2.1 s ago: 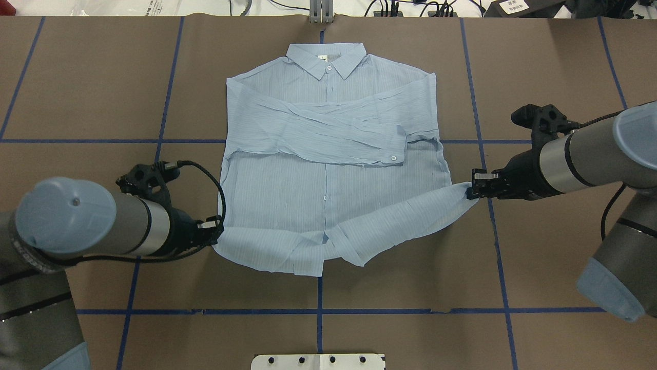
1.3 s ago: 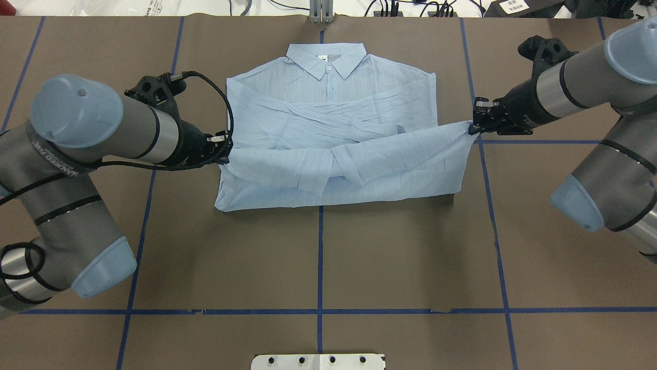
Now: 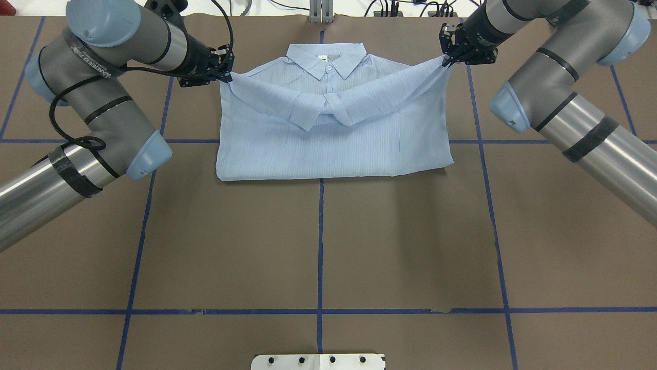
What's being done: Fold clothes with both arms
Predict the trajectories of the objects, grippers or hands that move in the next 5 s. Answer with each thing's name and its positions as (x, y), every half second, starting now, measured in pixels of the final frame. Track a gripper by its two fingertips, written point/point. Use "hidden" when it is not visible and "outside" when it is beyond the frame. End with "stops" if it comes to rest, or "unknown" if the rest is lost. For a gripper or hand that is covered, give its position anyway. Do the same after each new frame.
robot's left gripper: (229, 79)/(229, 78) (232, 78)/(232, 77) (237, 74)/(237, 74) (233, 74)/(233, 73) (231, 74)/(232, 73) (224, 76)/(242, 65) (213, 77)/(243, 60) (212, 77)/(242, 60) (211, 78)/(241, 61) stops
robot's right gripper: (444, 64)/(444, 64) (435, 58)/(435, 58) (434, 59)/(434, 59) (439, 60)/(439, 60) (440, 61)/(440, 61) (433, 68)/(440, 70) (423, 80)/(454, 89) (428, 120)/(461, 128) (427, 150)/(459, 156) (430, 149)/(455, 153) (438, 147)/(446, 149)

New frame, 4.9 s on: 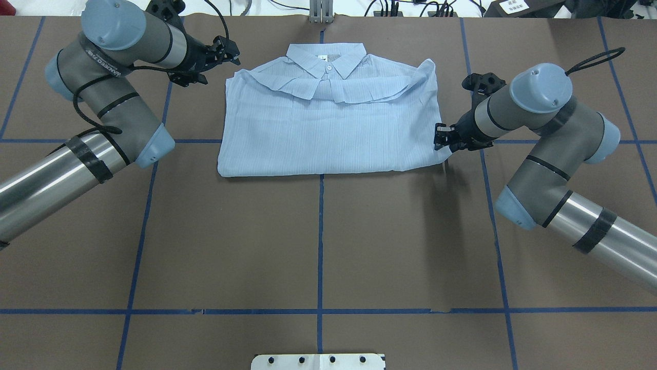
light blue collared shirt: (333, 116) (335, 118) (350, 133) (376, 180) (403, 228) (422, 263) (422, 263) (422, 263) (421, 263) (419, 260) (416, 257)
robot's left gripper: (207, 80)/(237, 63) (206, 80)/(236, 63) (203, 80)/(233, 62) (191, 86)/(221, 68) (183, 92)/(213, 73) (195, 104)/(225, 86) (238, 162)/(269, 142) (275, 217)/(305, 199) (281, 227)/(309, 211) (288, 228)/(306, 218) (299, 220)/(299, 220)
robot's right gripper: (435, 147)/(450, 150) (441, 149)/(441, 149) (469, 185)/(469, 185) (493, 278)/(493, 278) outside outside (443, 277)/(479, 272) (454, 234)/(490, 234) (455, 230)/(491, 231) (456, 228)/(492, 229) (459, 223)/(495, 225)

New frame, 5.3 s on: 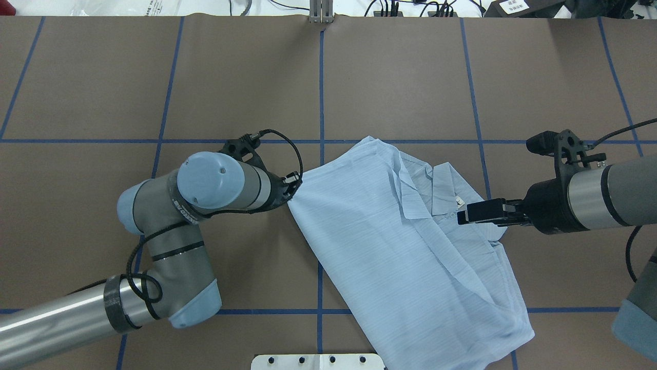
light blue collared shirt: (415, 255) (374, 223) (334, 193) (327, 183) stops
robot's left gripper: (289, 198)/(290, 198) (256, 137)/(257, 136) (270, 84)/(270, 84) (269, 70)/(276, 67) (230, 65)/(257, 53) (203, 82)/(234, 68) (202, 84)/(233, 71) (206, 89)/(237, 75) (211, 96)/(242, 82) (221, 111)/(251, 97) (241, 196)/(272, 180)
robot's right gripper: (459, 219)/(495, 221) (454, 208)/(490, 211) (452, 204)/(488, 207) (444, 204)/(480, 206) (398, 201)/(437, 202) (352, 209)/(393, 205) (343, 221)/(380, 212) (357, 227)/(393, 215) (406, 213)/(441, 198) (419, 206)/(455, 191) (403, 211)/(442, 199)

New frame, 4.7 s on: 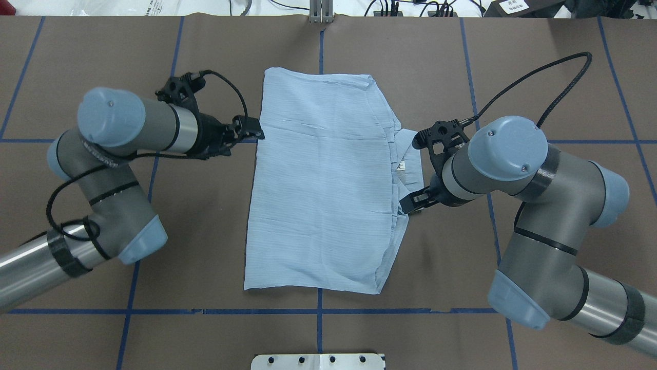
robot's left gripper: (230, 147)/(261, 132) (250, 239)/(283, 221) (248, 276)/(281, 259) (239, 281)/(272, 264) (240, 284)/(270, 269) (245, 290)/(271, 277) (249, 291)/(272, 280) (250, 290)/(272, 280) (249, 290)/(271, 280) (252, 288)/(267, 281) (264, 282)/(264, 282)
robot's right gripper: (411, 207)/(448, 193) (399, 213)/(439, 203) stops

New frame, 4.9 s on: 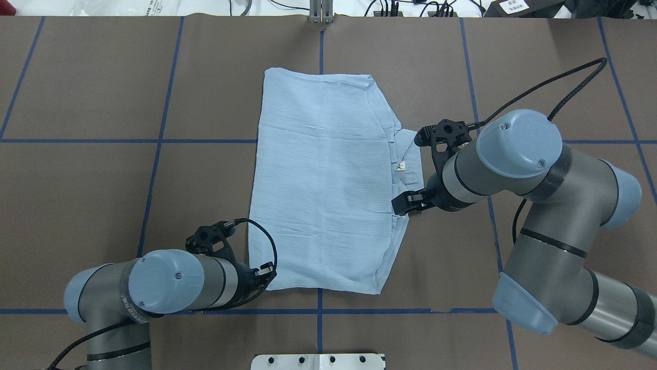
robot's right gripper: (401, 211)/(441, 203) (398, 213)/(438, 207) (368, 237)/(410, 243) (356, 253)/(394, 274) (349, 264)/(383, 289) (351, 278)/(384, 303) (350, 277)/(383, 301) (349, 276)/(382, 300) (349, 276)/(382, 300) stops

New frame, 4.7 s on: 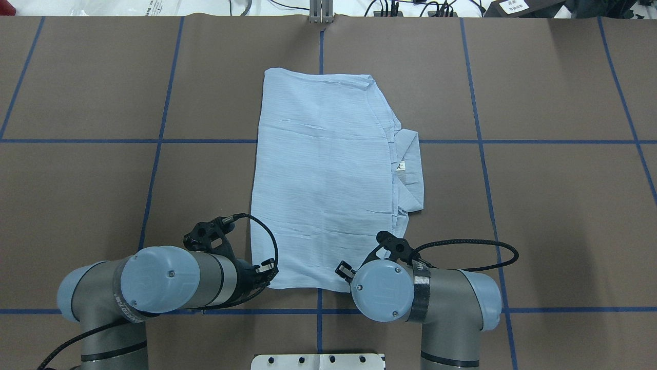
light blue collared shirt: (330, 183) (330, 183) (330, 183) (330, 183) (330, 182) (330, 181) (329, 187) (326, 200) (323, 213) (323, 208) (325, 197)
robot's left gripper: (266, 280)/(266, 280) (266, 280)/(266, 280) (265, 280)/(266, 280) (265, 280)/(266, 279) (266, 280)/(266, 279) (272, 278)/(272, 278) (274, 288)/(274, 287) (268, 321)/(268, 321) (258, 322)/(259, 322) (249, 245)/(249, 245) (247, 188)/(248, 188)
robot's right gripper: (351, 278)/(379, 298) (352, 279)/(377, 297) (353, 279)/(375, 294) (357, 281)/(370, 290) (361, 283)/(361, 283) (355, 276)/(355, 277) (360, 279)/(360, 280) (361, 302)/(362, 303) (366, 291)/(367, 291) (362, 236)/(362, 236) (357, 183)/(358, 184)

